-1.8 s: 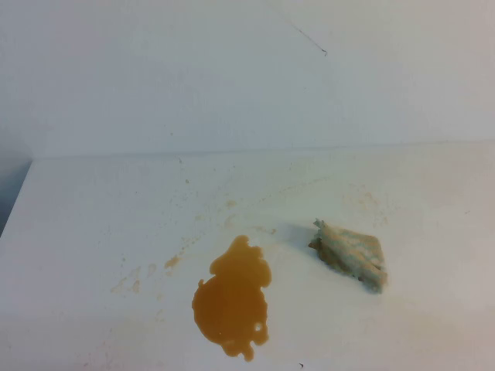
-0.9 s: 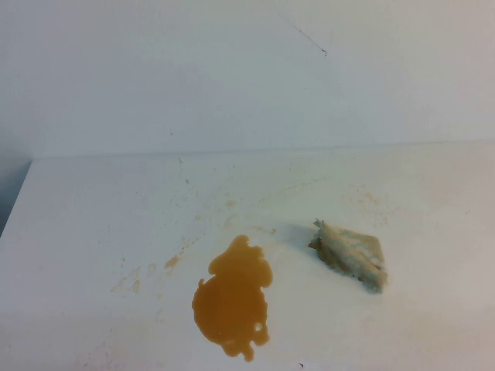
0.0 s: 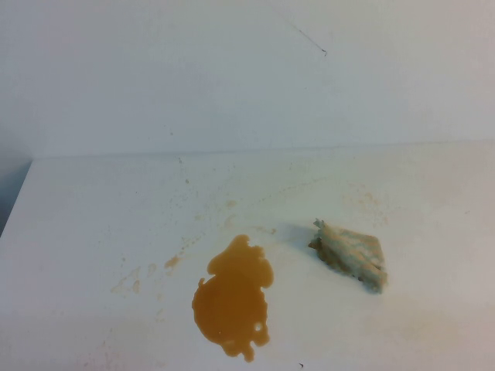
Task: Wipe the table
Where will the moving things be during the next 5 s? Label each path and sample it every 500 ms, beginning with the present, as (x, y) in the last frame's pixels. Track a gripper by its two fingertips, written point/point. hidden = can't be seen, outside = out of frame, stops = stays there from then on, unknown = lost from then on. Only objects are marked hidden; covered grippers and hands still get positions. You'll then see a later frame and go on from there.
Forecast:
stained cloth: (350, 254) (350, 254) (350, 254) (350, 254) (350, 254) (348, 255) (275, 283) (218, 311) (229, 339) (232, 352) (227, 344)
black robot gripper: outside outside outside outside (366, 217)/(381, 231) (333, 259)/(343, 267) (265, 287)/(276, 297) (211, 313)/(223, 323) (216, 331)/(228, 340) (219, 355)/(232, 361) (216, 363)/(229, 369)

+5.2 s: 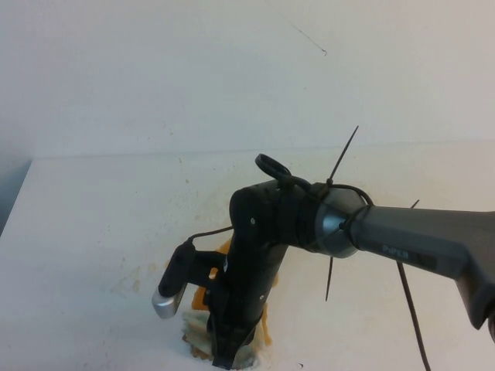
stained cloth: (224, 339) (230, 296) (251, 261) (193, 232) (209, 221) (225, 210) (247, 210) (279, 227) (263, 266) (266, 309) (260, 326)
black robot gripper: (213, 361)/(227, 368) (218, 311)/(229, 318) (238, 274)/(248, 281) (188, 233)/(199, 242) (205, 222)/(215, 230) (222, 210)/(232, 218) (244, 211)/(254, 218) (274, 233)/(285, 239) (258, 275)/(270, 280) (260, 319)/(274, 325) (254, 333)/(267, 341)

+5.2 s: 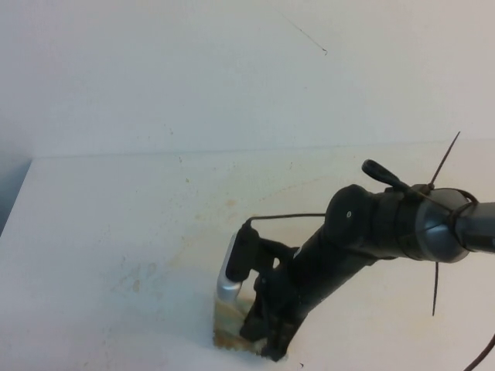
stained cloth: (246, 328) (302, 201) (316, 256) stops
black robot gripper: (241, 333)/(254, 342) (299, 200)/(308, 212) (307, 199)/(316, 210) (336, 118)/(343, 134) outside outside outside outside outside outside outside

